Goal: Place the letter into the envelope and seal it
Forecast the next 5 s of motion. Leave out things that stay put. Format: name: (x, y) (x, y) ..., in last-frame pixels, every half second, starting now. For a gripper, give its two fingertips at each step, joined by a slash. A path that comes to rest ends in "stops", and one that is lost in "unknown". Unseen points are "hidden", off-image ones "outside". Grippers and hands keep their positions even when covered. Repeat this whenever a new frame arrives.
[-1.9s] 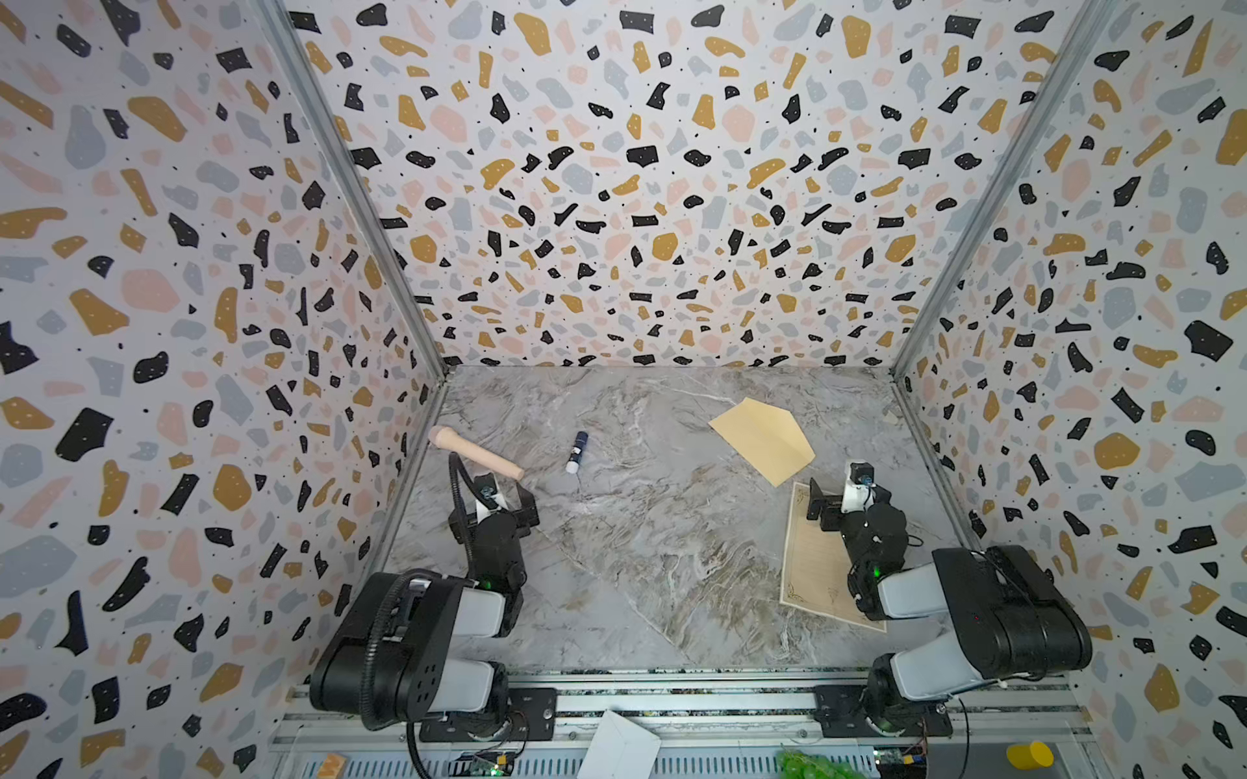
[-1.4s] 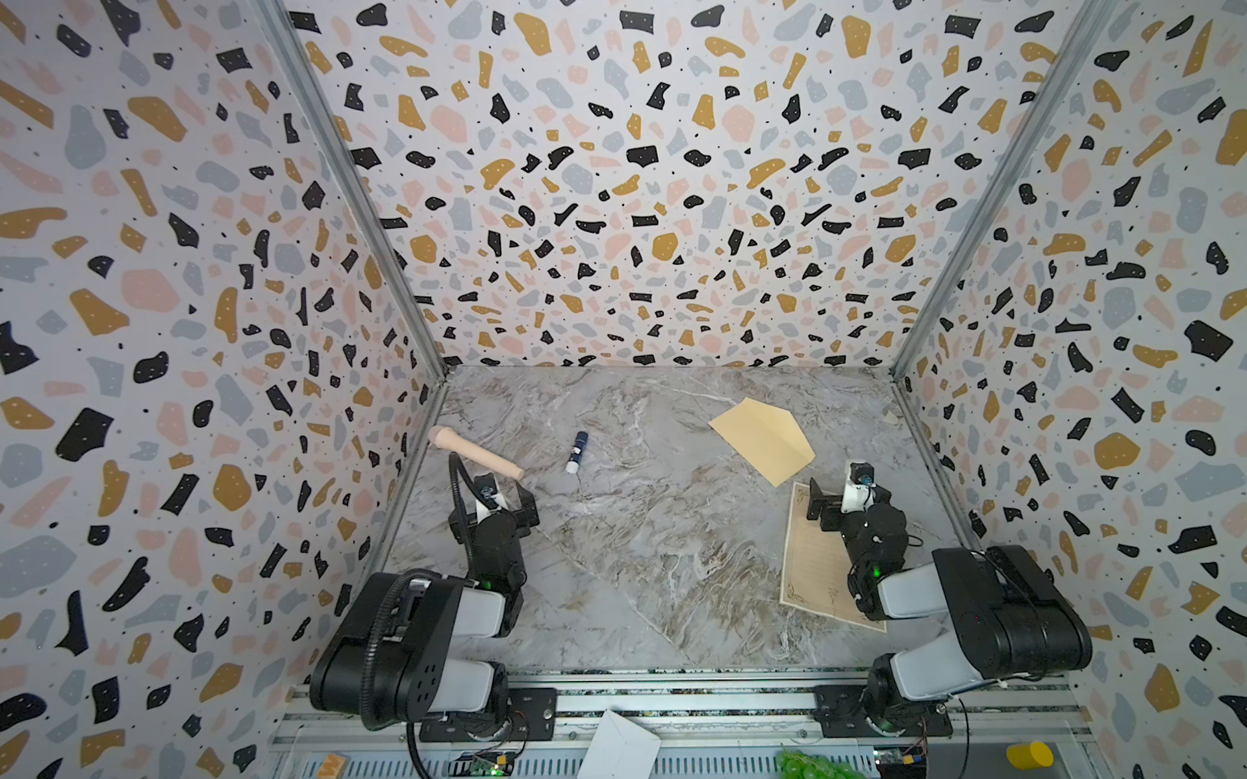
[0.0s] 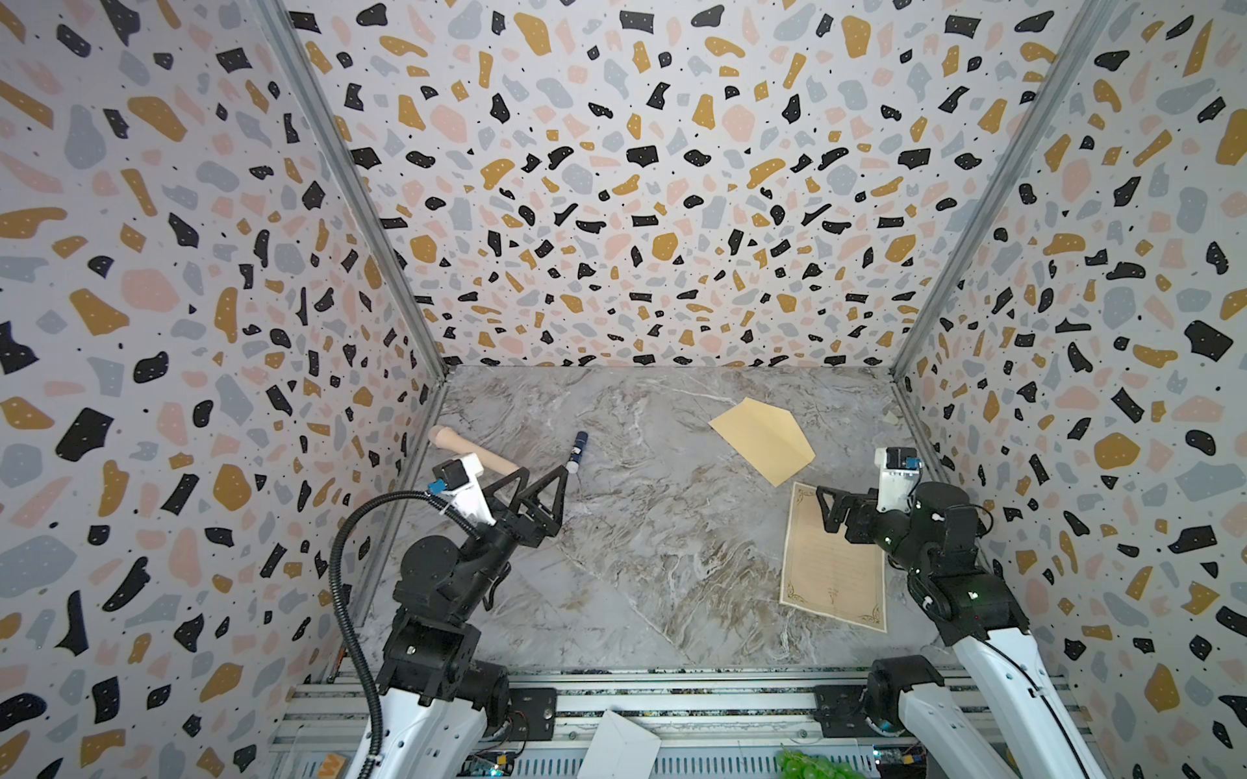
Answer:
cream letter sheet: (834, 557) (834, 557) (834, 557) (834, 557) (834, 557) (831, 557) (808, 576) (797, 583) stops
robot's left gripper: (529, 470)/(565, 469) (653, 512)/(693, 525) (714, 487)/(755, 509) (730, 490)/(767, 510) (731, 491)/(768, 511) (724, 493)/(761, 515) (703, 504)/(741, 526) (680, 502)/(720, 522) (698, 529)/(731, 542) (699, 555)/(729, 563) (709, 572)/(734, 574)
robot's right gripper: (819, 489)/(866, 493) (821, 493)/(867, 503) (855, 473)/(895, 493) (864, 472)/(902, 495) (865, 490)/(901, 517) (849, 496)/(881, 523) (794, 496)/(824, 515) (761, 484)/(790, 495) (784, 504)/(820, 511) (774, 544)/(808, 556) (766, 552)/(798, 563)

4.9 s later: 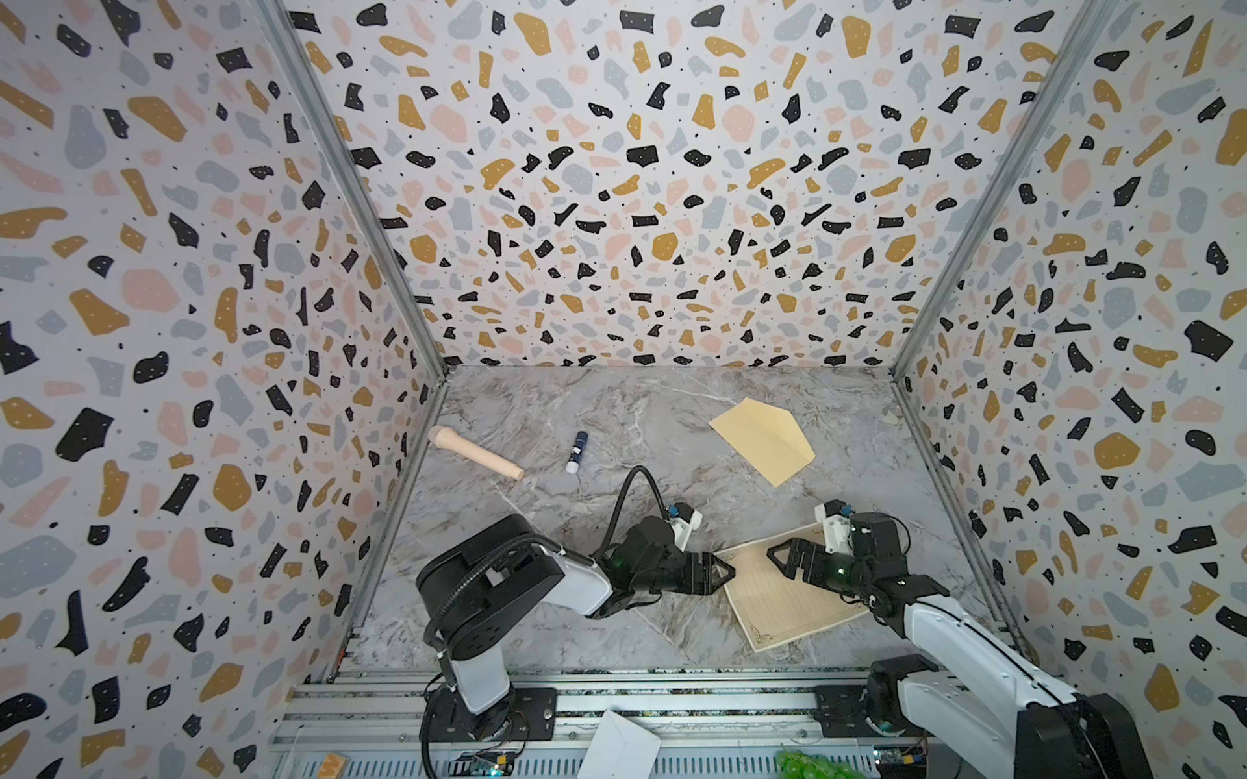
cream letter sheet: (793, 586) (795, 588) (795, 582) (755, 541) (721, 495) (715, 504) (723, 520) (719, 519) (712, 508) (717, 498) (722, 532)
robot's left gripper: (707, 571)/(733, 574) (720, 574)/(737, 573) (743, 557)/(744, 557) (728, 514)/(728, 515) (677, 487)/(677, 488) (666, 502)/(666, 503) (664, 514)/(665, 515) (662, 512)/(663, 513) (666, 514)/(666, 516) (667, 511)/(681, 553) (667, 510)/(683, 560)
robot's right gripper: (768, 549)/(801, 561) (761, 553)/(792, 564) (759, 552)/(789, 562) (774, 487)/(808, 476) (750, 509)/(774, 473) (730, 510)/(746, 480) (730, 487)/(745, 463) (721, 501)/(735, 476) (718, 487)/(718, 487) (740, 464)/(740, 464) (719, 509)/(719, 509)

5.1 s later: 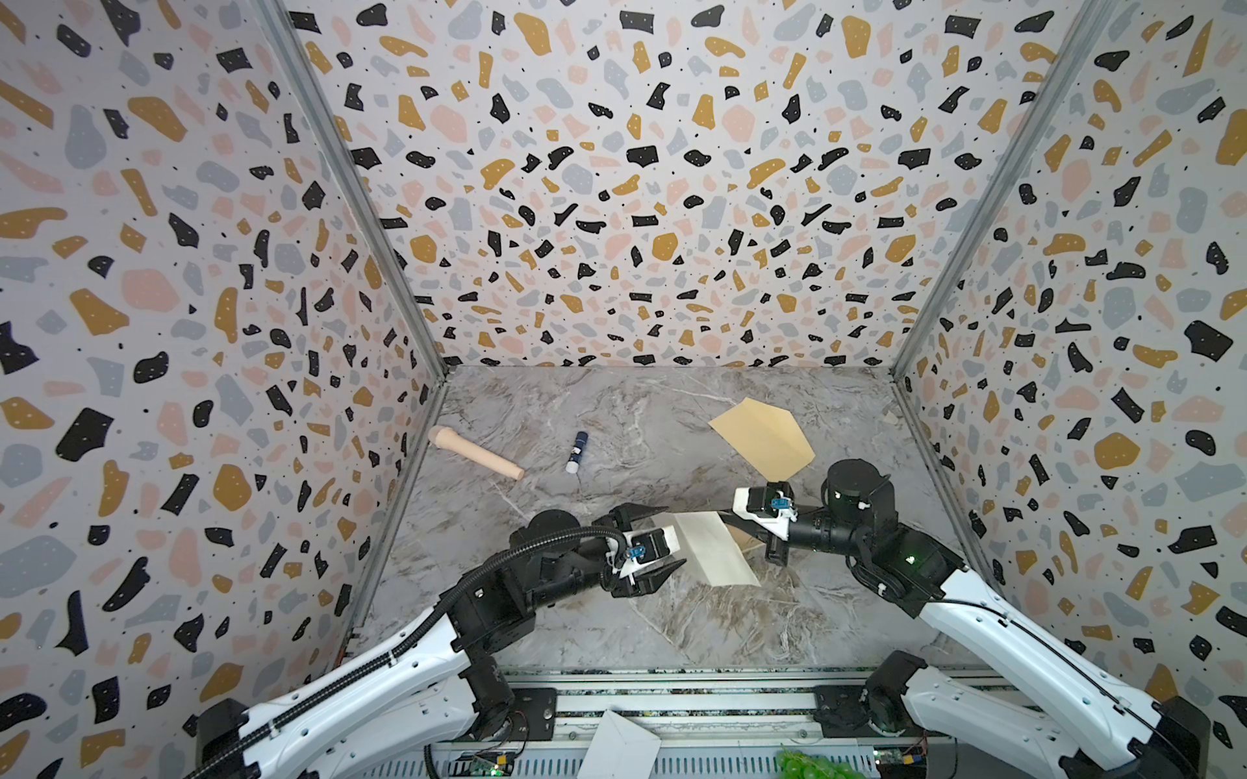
cream letter sheet: (715, 545) (711, 571) (701, 543) (704, 517) (705, 522) (704, 532) (702, 533) (702, 531) (706, 527) (708, 525) (702, 516)
robot's left gripper: (668, 512)/(684, 559) (675, 527)/(683, 557) (681, 542)/(681, 544) stops
robot's right gripper: (716, 515)/(716, 515) (707, 543)/(707, 543) (706, 543)/(706, 538) (738, 515)/(756, 479) (720, 550)/(730, 504) (707, 543)/(710, 519) (705, 530)/(705, 530) (720, 518)/(720, 518) (723, 513)/(723, 513) (732, 510)/(732, 510) (732, 515)/(743, 491)

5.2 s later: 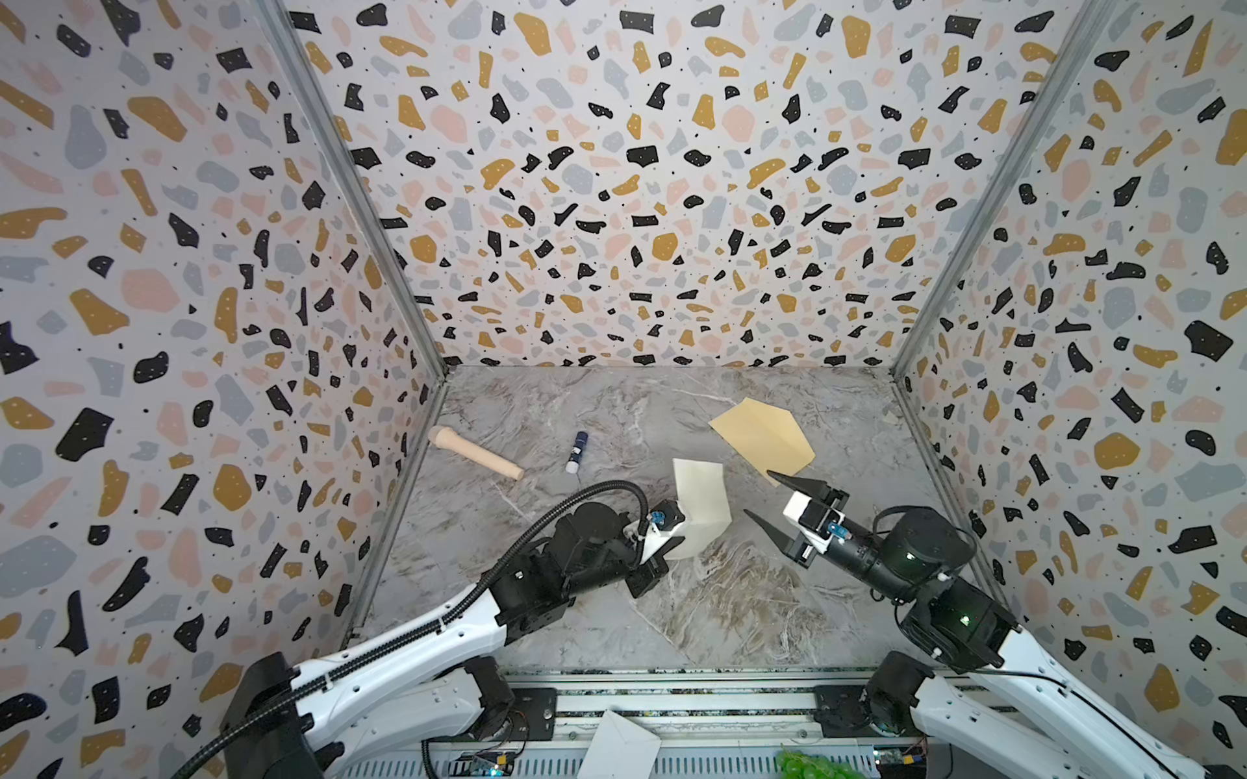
cream letter sheet: (698, 510) (700, 538) (701, 537) (701, 537) (701, 540) (701, 543) (701, 544) (700, 538) (701, 540) (695, 531) (684, 514)
robot's left gripper: (682, 539)/(683, 540) (690, 546)/(691, 547) (693, 548)/(693, 550) (682, 529)/(690, 548) (679, 522)/(690, 557) (691, 543)/(696, 563) (695, 555)/(695, 556) (689, 546)/(690, 548) (687, 543)/(687, 544) (685, 539)/(685, 540) (659, 503)/(660, 504)
robot's right gripper: (747, 510)/(768, 476) (722, 550)/(730, 512) (705, 543)/(706, 528) (704, 537)/(704, 537) (712, 544)/(712, 544) (707, 554)/(707, 554) (705, 552)/(705, 547) (708, 544)/(708, 541) (721, 539)/(721, 538) (732, 536)/(733, 531) (757, 484)/(786, 456)

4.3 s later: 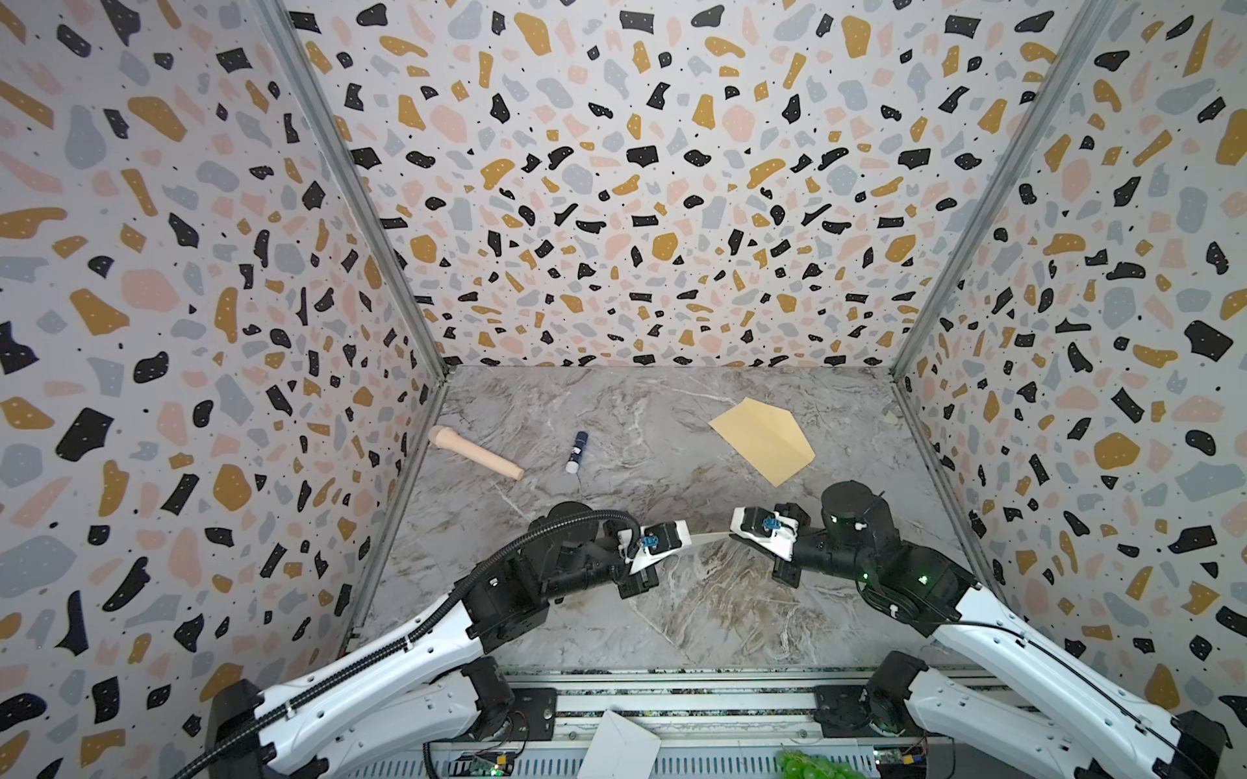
cream letter sheet: (699, 538) (688, 520) (677, 503) (674, 498) (674, 495) (674, 490) (671, 479) (671, 468) (685, 459) (700, 450) (705, 446)
yellow envelope: (764, 440) (764, 440) (764, 440) (764, 440) (760, 449) (755, 461) (737, 490) (721, 517) stops
robot's left gripper: (685, 539)/(685, 540) (673, 518)/(674, 519) (657, 501)/(658, 502) (657, 502)/(657, 503) (662, 506)/(662, 507) (661, 498)/(661, 498) (646, 473)/(647, 473) (651, 468)/(652, 468) (648, 457)/(649, 457) (669, 447)/(670, 447) (679, 454)/(679, 454)
robot's right gripper: (730, 534)/(730, 533) (738, 528)/(754, 498) (779, 425)/(813, 415) (785, 419)/(810, 418) (782, 419)/(788, 419) (783, 440)/(784, 440) (748, 495)/(748, 495) (744, 503)/(749, 506) (756, 470)/(777, 475) (737, 467)/(741, 466) (733, 448)/(733, 448)

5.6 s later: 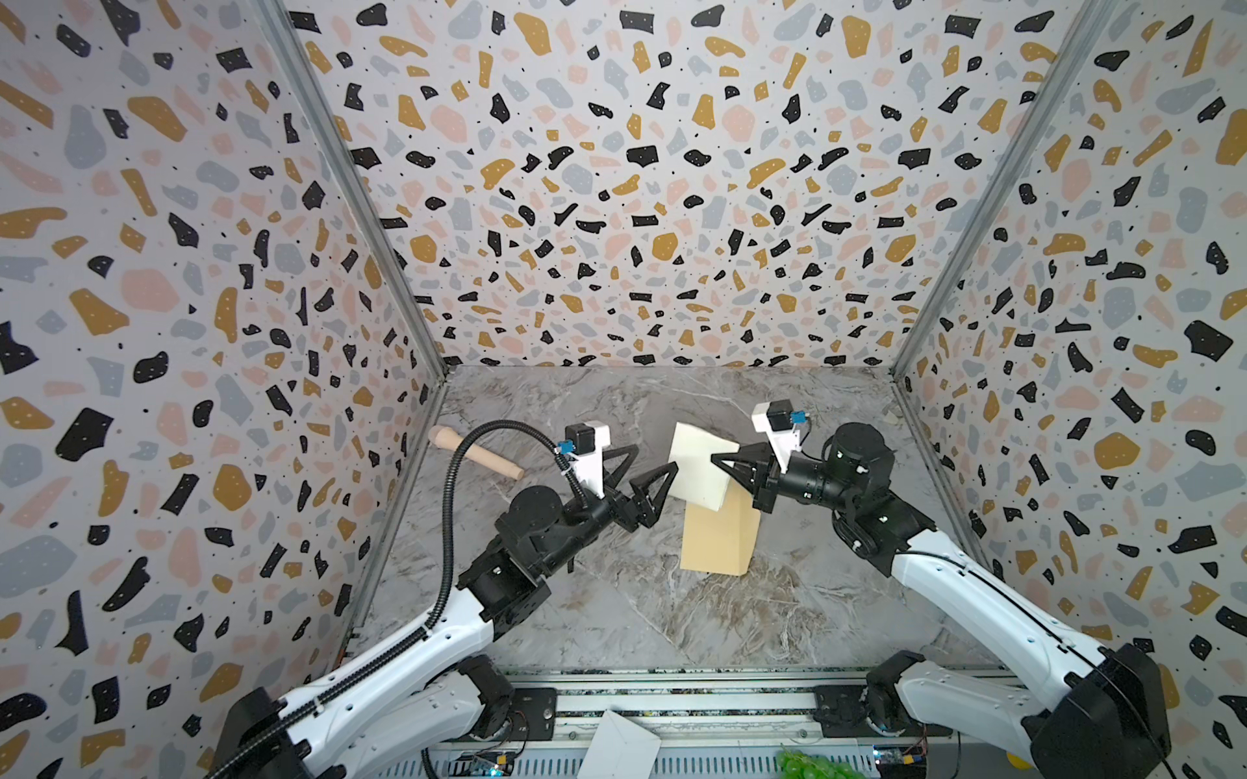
cream letter sheet: (701, 465) (701, 526) (701, 522) (709, 506) (715, 495) (758, 491) (766, 512) (764, 512) (766, 514) (758, 522) (760, 526)
robot's left gripper: (639, 450)/(676, 467) (675, 478)/(697, 505) (690, 490)/(691, 490) (691, 475)/(691, 476) (682, 468)/(697, 482) (661, 497)/(694, 513) (672, 529)/(700, 541) (683, 537)/(703, 545) (682, 548)/(699, 553) stops
robot's right gripper: (715, 458)/(715, 457) (711, 512)/(711, 512) (712, 508)/(711, 499) (727, 512)/(727, 499) (730, 491)/(730, 491) (767, 486)/(767, 486) (769, 505)/(769, 505) (768, 503)/(768, 503) (770, 506)/(770, 506) (766, 515)/(766, 515) (766, 523)/(766, 523)

